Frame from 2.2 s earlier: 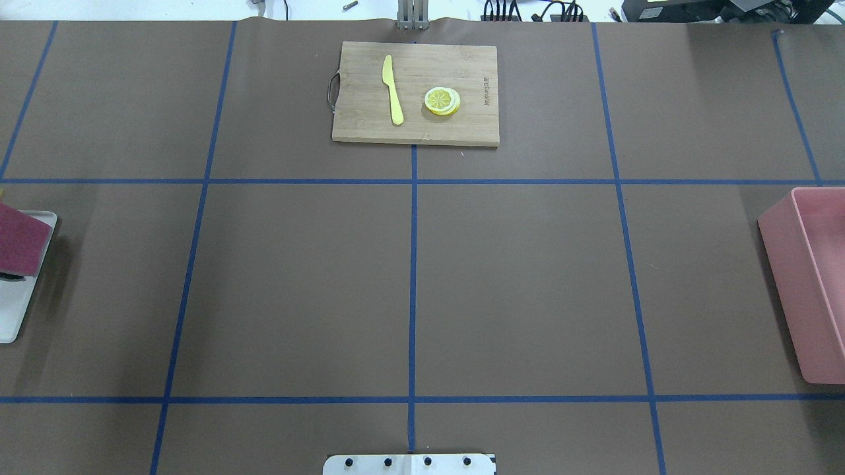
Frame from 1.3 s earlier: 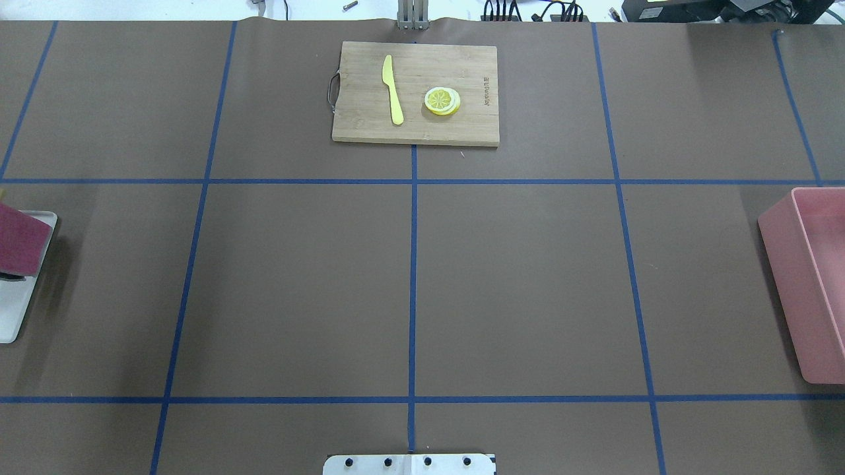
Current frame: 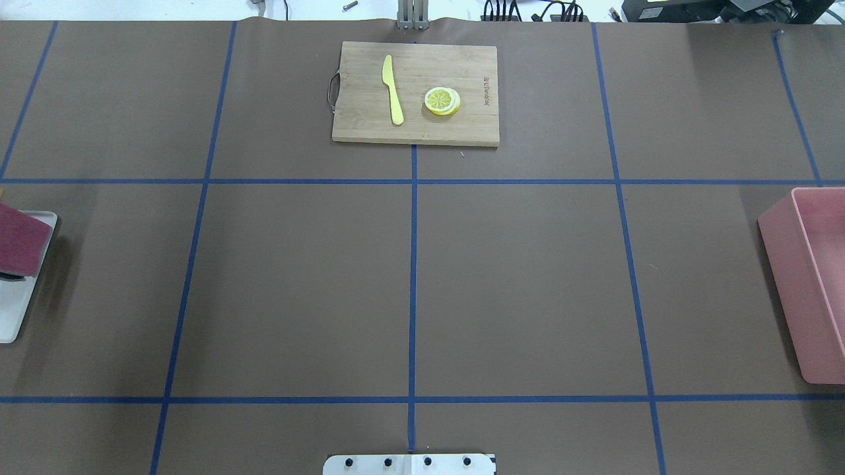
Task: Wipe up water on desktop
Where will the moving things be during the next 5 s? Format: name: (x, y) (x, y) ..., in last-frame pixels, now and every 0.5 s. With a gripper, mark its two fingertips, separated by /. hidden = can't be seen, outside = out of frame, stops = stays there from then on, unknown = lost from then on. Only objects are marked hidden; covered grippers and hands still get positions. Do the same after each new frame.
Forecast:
pink cloth: (16, 241) (16, 241) (16, 241) (16, 241) (16, 241) (16, 241) (16, 241) (16, 241) (16, 241) (18, 240) (31, 216)

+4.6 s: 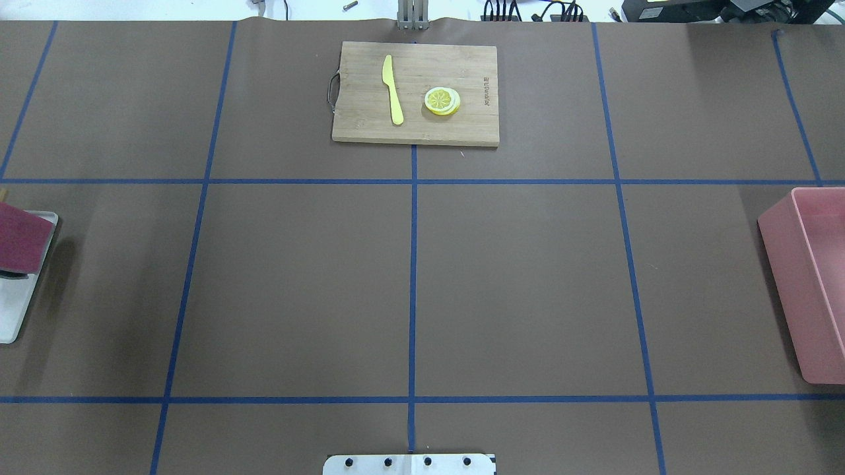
pink cloth: (19, 240) (34, 210) (50, 179) (142, 168) (302, 176) (373, 178) (445, 180) (475, 178) (476, 176) (475, 178) (481, 187)
robot's left gripper: outside outside outside (117, 122)/(118, 122) (288, 145)/(290, 144) (400, 147)/(402, 146) (467, 144)/(468, 143) (468, 141)/(470, 140) (467, 139)/(468, 138) (465, 142)/(466, 141) (477, 160)/(478, 158)
robot's right gripper: outside outside outside outside outside outside (824, 213)/outside (675, 209)/(711, 176) (579, 209)/(619, 172) (508, 216)/(553, 180) (494, 215)/(539, 180)

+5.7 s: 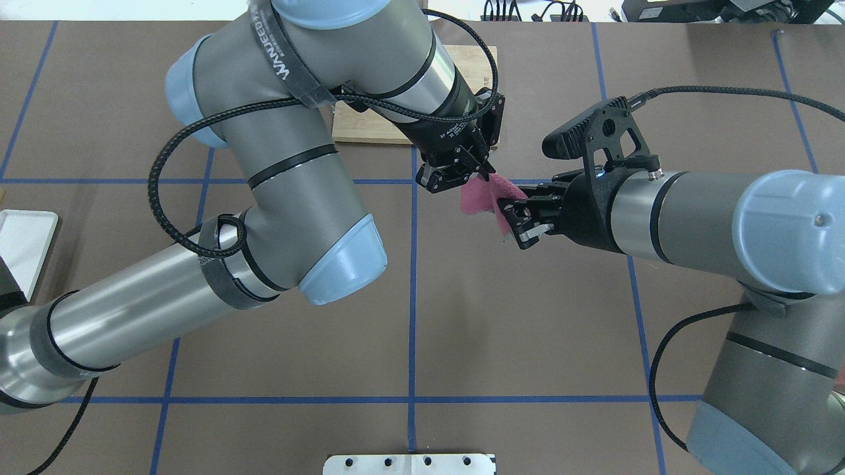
pink cloth: (491, 201) (491, 200) (488, 213) (478, 260) (474, 302) (541, 317) (619, 324) (665, 318) (608, 324) (510, 354) (552, 333)
robot's left gripper: (485, 173)/(487, 172) (485, 173)/(488, 170) (423, 140)/(450, 103) (257, 102)/(300, 48) (156, 88)/(202, 42) (129, 86)/(177, 44) (106, 78)/(155, 39) (3, 83)/(57, 70) outside outside outside
robot's right gripper: (497, 209)/(521, 192) (506, 202)/(509, 200) (506, 211)/(509, 210) (477, 274)/(480, 274) (475, 310)/(478, 309) (544, 321)/(547, 321) (645, 316)/(648, 316) (682, 308)/(685, 308) (580, 306)/(583, 306) (479, 327)/(482, 328) (540, 314)/(543, 314)

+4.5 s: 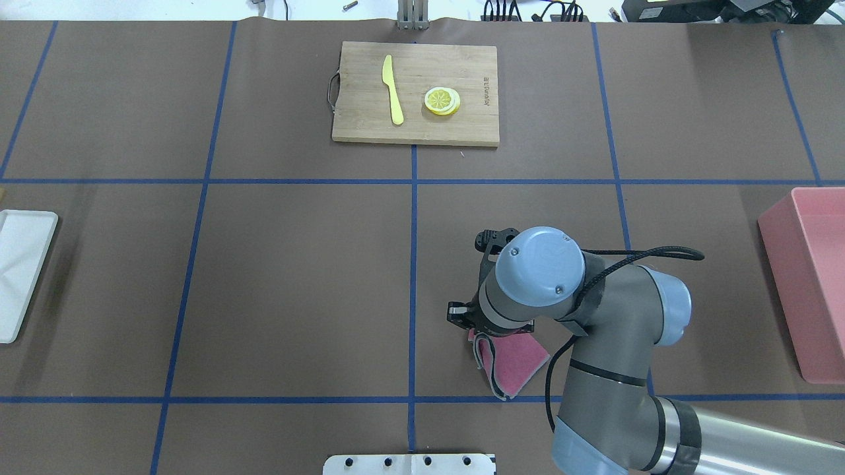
pink cloth: (507, 356) (549, 334) (646, 331) (689, 330) (572, 341) (526, 332) (615, 313) (718, 303) hidden hidden hidden
robot's right gripper: (484, 328)/(487, 328) (530, 315)/(532, 315) (656, 314)/(659, 313) (675, 313)/(678, 312) (541, 315)/(544, 315) (509, 306)/(512, 307) (641, 303)/(644, 303) (773, 283)/(777, 283) outside outside outside

